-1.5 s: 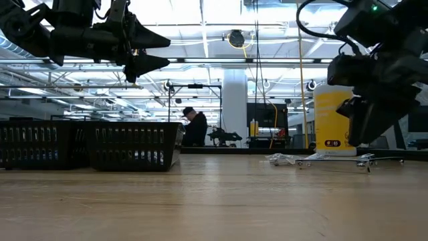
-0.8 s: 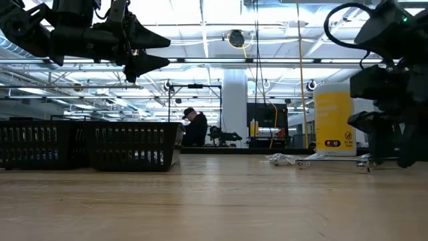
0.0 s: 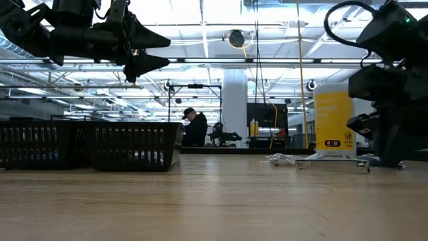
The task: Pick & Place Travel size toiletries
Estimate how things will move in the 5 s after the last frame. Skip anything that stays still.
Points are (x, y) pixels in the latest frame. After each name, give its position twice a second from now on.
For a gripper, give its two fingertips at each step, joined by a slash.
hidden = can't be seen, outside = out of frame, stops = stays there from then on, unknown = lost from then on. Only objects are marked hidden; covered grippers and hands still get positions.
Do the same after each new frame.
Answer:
silver nail clipper: (381, 162) (323, 107) (264, 51) (246, 44) (246, 46) (246, 47) (216, 55) (156, 93) (140, 127) (139, 147) (139, 157)
robot's left gripper: (171, 61)/(171, 43) (171, 60)/(171, 43) (183, 56)/(181, 41) (231, 44)/(232, 32) (246, 48)/(249, 37) (247, 42)/(248, 41) (234, 35)/(234, 33) (162, 90)/(162, 89) (145, 119)/(147, 114) (156, 111)/(161, 91) (185, 75)/(181, 48)
robot's right gripper: (381, 164)/(378, 164) (289, 77)/(288, 78) (262, 51)/(261, 52) (248, 55)/(247, 56) (248, 54)/(247, 55) (248, 60)/(247, 61) (253, 89)/(251, 94) (253, 98)/(252, 101) (253, 98)/(252, 101) (265, 94)/(263, 98) (328, 137)/(324, 138)

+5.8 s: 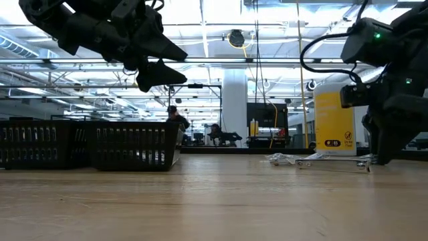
silver nail clipper: (361, 159) (361, 159) (361, 159) (358, 157) (297, 79) (273, 36) (255, 30) (237, 23) (205, 55) (173, 86) (141, 117)
plastic-wrapped nail clipper: (308, 159) (306, 159) (306, 159) (304, 159) (299, 159) stops
robot's left gripper: (188, 79)/(186, 58) (188, 80)/(187, 59) (188, 80)/(188, 61) (188, 80)/(188, 60) (190, 76)/(190, 57) (200, 47)/(202, 33) (235, 39)/(238, 24) (247, 25)/(251, 12) (249, 15)/(250, 13) (227, 29)/(227, 26) (159, 105)/(160, 102)
robot's right gripper: (382, 163)/(377, 162) (373, 166)/(365, 167) (374, 174)/(369, 175) (361, 169)/(358, 169) (305, 85)/(303, 87) (279, 47)/(277, 49) (243, 27)/(242, 28) (243, 31)/(242, 33) (243, 31)/(242, 32) (254, 87)/(254, 89) (260, 88)/(261, 90)

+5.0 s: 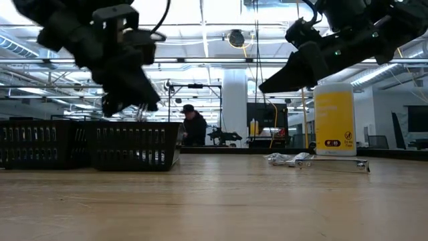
silver nail clipper: (141, 117) (139, 133) (138, 150) (137, 156) stops
large silver nail clipper: (332, 165) (332, 165) (332, 165) (332, 165) (332, 165) (324, 163) (316, 162) (317, 164) (323, 165) (322, 163) (280, 66)
robot's left gripper: (159, 105)/(160, 102) (146, 123)/(150, 110) (164, 111)/(167, 82) (198, 54)/(196, 29) (206, 26)/(209, 10) (206, 36)/(212, 21) (207, 37)/(212, 21) (207, 44)/(213, 28) (207, 44)/(213, 28) (207, 44)/(213, 28) (213, 25)/(212, 8)
robot's right gripper: (260, 88)/(261, 90) (260, 88)/(261, 90) (277, 104)/(273, 105) (332, 127)/(319, 131) (354, 164)/(336, 163) (349, 167)/(341, 166) (339, 171)/(332, 168) (346, 194)/(336, 190) (358, 196)/(352, 193) (360, 199)/(358, 198) (270, 72)/(270, 72)

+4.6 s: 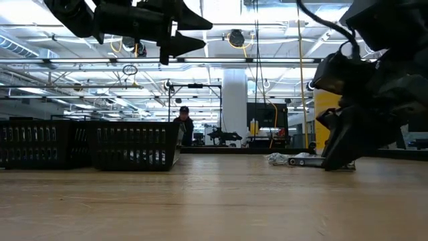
large silver nail clipper: (322, 163) (270, 42) (278, 12) (279, 11) (280, 10) (280, 10) (277, 11) (231, 24) (183, 60) (154, 109) (140, 153)
robot's left gripper: (207, 43)/(213, 27) (213, 22)/(211, 5) (234, 12)/(232, 2) (268, 18)/(272, 0) (277, 7)/outside (279, 11)/outside outside (241, 6)/(241, 5) (185, 40)/(185, 39) (166, 91)/(167, 90) (154, 111)/(159, 100)
robot's right gripper: (348, 191)/(346, 190) (268, 52)/(268, 52) (278, 21)/(277, 23) (280, 16)/(279, 17) (280, 16)/(279, 18) (280, 17)/(279, 18) (279, 17)/(278, 18) (277, 61)/(277, 70) (277, 60)/(277, 71) (277, 61)/(277, 70) (279, 73)/(278, 81)

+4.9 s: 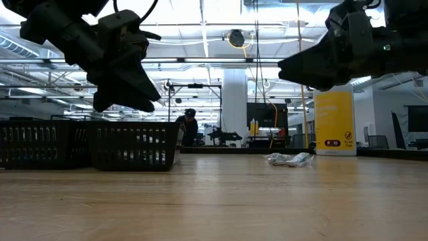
plastic-wrapped nail clipper: (299, 159) (299, 159) (294, 161) (291, 162) (290, 162) (289, 163) (290, 163) (291, 163) (280, 150) hidden hidden
robot's left gripper: (155, 110)/(158, 101) (188, 60)/(189, 32) (207, 16)/outside (204, 28)/(204, 2) (205, 28)/(204, 2) (205, 28)/(204, 2) (204, 31)/(203, 5) (204, 31)/(203, 5) (204, 31)/(203, 5) (204, 40)/(203, 17) (228, 16)/outside
robot's right gripper: (278, 67)/(277, 75) (289, 135)/(290, 134) (320, 161)/(311, 165) (316, 161)/(306, 160) (310, 154)/(300, 153) (304, 169)/(293, 166) (327, 169)/(307, 171) (321, 171)/(306, 169) (314, 169)/(310, 169) (277, 69)/(275, 71) (288, 1)/(286, 5)

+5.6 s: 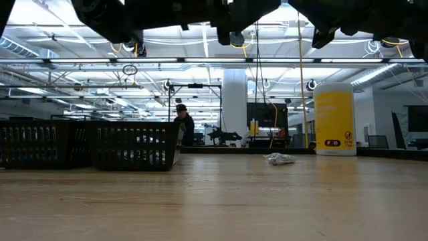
plastic-wrapped nail clipper: hidden hidden hidden (242, 16) (190, 64) (137, 112) (137, 149) (137, 154) stops
plastic-wrapped nail clipper: (280, 159) (280, 159) (280, 159) (280, 159) (280, 159) (280, 159) (280, 159) (280, 159) (300, 162) (319, 165) (334, 167)
robot's left gripper: outside outside outside (240, 14)/(241, 10) (175, 81)/(176, 78) (150, 111)/(151, 105) (154, 113)/(156, 99) (208, 53)/(210, 32) stops
robot's right gripper: outside outside/(287, 3) (290, 4)/(286, 10) (283, 44)/(279, 56) (283, 49)/(279, 59) (281, 52)/(278, 62) (284, 68)/(280, 74) (285, 139)/(285, 139) (292, 165)/(288, 163) (327, 135)/(306, 146) (348, 157)/(327, 155)

